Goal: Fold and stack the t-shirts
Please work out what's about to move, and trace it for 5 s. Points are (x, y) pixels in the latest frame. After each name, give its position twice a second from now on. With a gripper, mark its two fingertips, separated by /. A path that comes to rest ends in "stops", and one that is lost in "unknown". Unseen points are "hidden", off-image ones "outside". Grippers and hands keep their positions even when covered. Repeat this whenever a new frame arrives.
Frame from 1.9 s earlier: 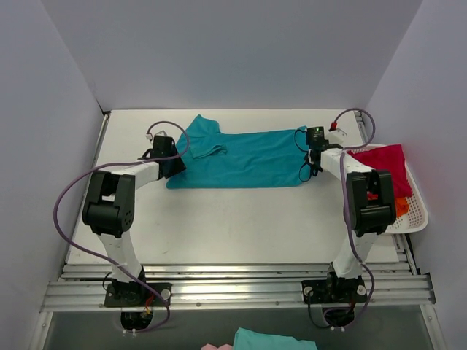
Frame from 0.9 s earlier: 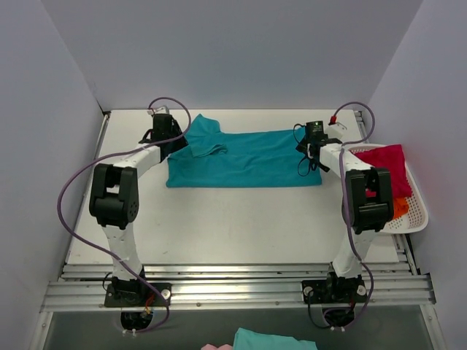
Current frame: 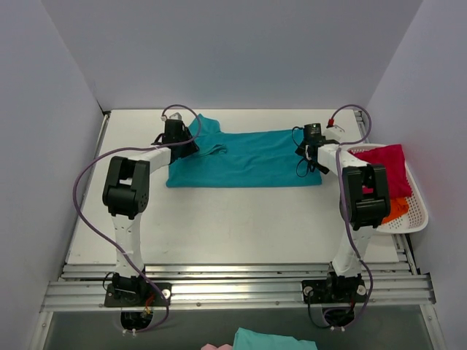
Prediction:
teal t-shirt: (239, 158) (239, 158) (239, 158) (239, 158) (239, 159) (238, 160) (238, 161) (236, 165) (236, 174) (235, 180) (235, 174)
left gripper: (192, 140)/(198, 149) (194, 147)/(197, 151) (195, 147)/(198, 150) (195, 147)/(198, 150) (194, 149)/(197, 152) (188, 141)/(191, 145) (186, 159)/(189, 164) (179, 191)/(181, 196) (179, 204)/(180, 207) (180, 217)/(182, 221) (184, 191)/(186, 194)
right gripper: (296, 152)/(327, 174) (293, 140)/(322, 161) (292, 141)/(317, 159) (297, 145)/(308, 154) (300, 149)/(304, 153) (299, 147)/(303, 151) (301, 160)/(304, 164) (309, 184)/(312, 188) (309, 200)/(312, 204) (305, 206)/(308, 210) (298, 182)/(301, 185)

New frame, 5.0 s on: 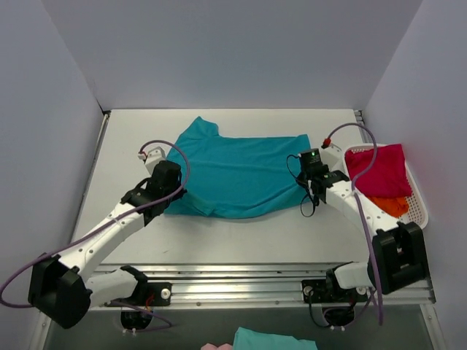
teal t-shirt: (235, 174) (235, 171) (235, 171) (237, 164) stops
left gripper: (184, 189)/(186, 192) (183, 169)/(186, 172) (183, 165)/(185, 168) (178, 135)/(189, 152) (165, 120)/(181, 143) (152, 117)/(171, 140) (152, 118)/(171, 141) (151, 119)/(170, 142) (151, 120)/(170, 143) (169, 121)/(186, 142) (202, 147)/(211, 161)
right gripper: (297, 179)/(301, 183) (296, 169)/(299, 173) (293, 168)/(298, 172) (289, 161)/(315, 179) (250, 153)/(277, 175) (200, 146)/(220, 167) (199, 154)/(213, 169) (197, 163)/(206, 170) (208, 143)/(218, 149) (234, 125)/(265, 136) (253, 128)/(282, 140)

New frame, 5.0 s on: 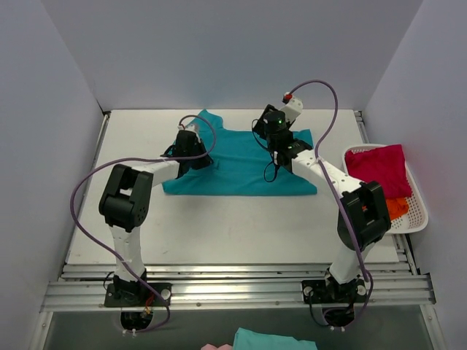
left gripper: (205, 149)/(213, 163) (204, 144)/(210, 156) (204, 158)/(207, 165) (204, 161)/(206, 164) (203, 147)/(205, 150) (183, 101)/(193, 126) (175, 89)/(186, 114) (179, 95)/(192, 115) (181, 96)/(197, 114) (183, 98)/(199, 114) (187, 105)/(199, 116)
right gripper: (255, 128)/(283, 141) (260, 126)/(290, 138) (263, 127)/(293, 139) (263, 128)/(294, 140) (267, 129)/(298, 141) (263, 128)/(305, 139) (285, 121)/(324, 130) (295, 122)/(331, 129) (296, 124)/(330, 131) (291, 123)/(320, 133) (292, 125)/(308, 134)

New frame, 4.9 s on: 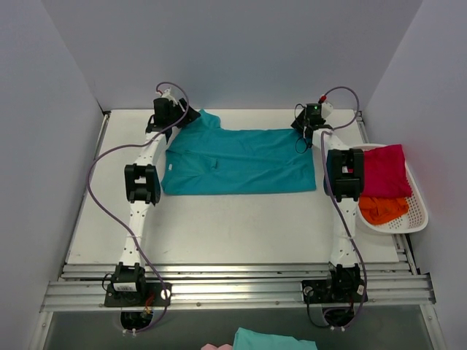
teal t-shirt: (236, 159) (236, 158) (235, 158) (234, 157) (235, 158) (237, 163) (238, 169) stops
left gripper: (185, 103)/(200, 115) (191, 112)/(198, 119) (192, 115)/(195, 117) (188, 112)/(191, 115) (184, 118)/(187, 121) (168, 131)/(183, 132) (151, 140)/(181, 141) (178, 124)/(190, 143) (185, 123)/(194, 145) (184, 130)/(193, 147) (185, 144)/(188, 148)
right gripper: (292, 125)/(310, 134) (294, 126)/(304, 132) (295, 126)/(299, 130) (295, 126)/(300, 130) (296, 131)/(301, 136) (298, 140)/(313, 152) (298, 147)/(329, 170) (293, 143)/(326, 165) stops

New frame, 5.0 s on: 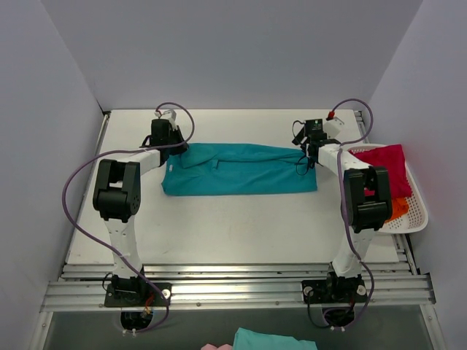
teal t-shirt: (238, 169) (238, 171) (238, 171) (238, 173) (238, 174) (239, 174) (239, 177) stops
left gripper: (185, 144)/(188, 148) (185, 151)/(187, 155) (190, 169)/(193, 172) (174, 171)/(199, 174) (195, 143)/(207, 161) (210, 139)/(217, 162) (207, 141)/(216, 164) (214, 148)/(220, 170) (212, 162)/(216, 174) (228, 168)/(227, 189) (194, 167)/(200, 186)

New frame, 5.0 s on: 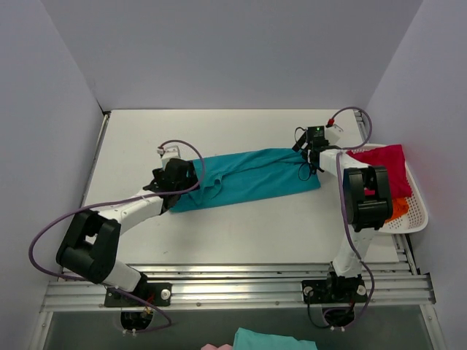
teal t-shirt: (239, 179) (241, 175) (239, 162) (237, 154) (235, 154) (235, 154) (235, 154) (236, 152) (238, 152) (221, 159) (198, 168)
left gripper: (191, 167)/(198, 186) (190, 162)/(195, 172) (190, 128)/(194, 140) (187, 94)/(197, 116) (164, 76)/(183, 103) (226, 144)/(241, 166) (262, 168)/(282, 189) (275, 167)/(296, 185) (285, 185)/(292, 191) (235, 201)/(239, 204) (190, 206)/(192, 210)
right gripper: (293, 149)/(324, 171) (293, 148)/(324, 171) (293, 148)/(324, 170) (293, 149)/(324, 171) (292, 149)/(323, 172) (290, 154)/(321, 175) (296, 157)/(327, 178) (305, 154)/(336, 177) (307, 154)/(339, 178) (288, 160)/(327, 173) (240, 183)/(280, 189)

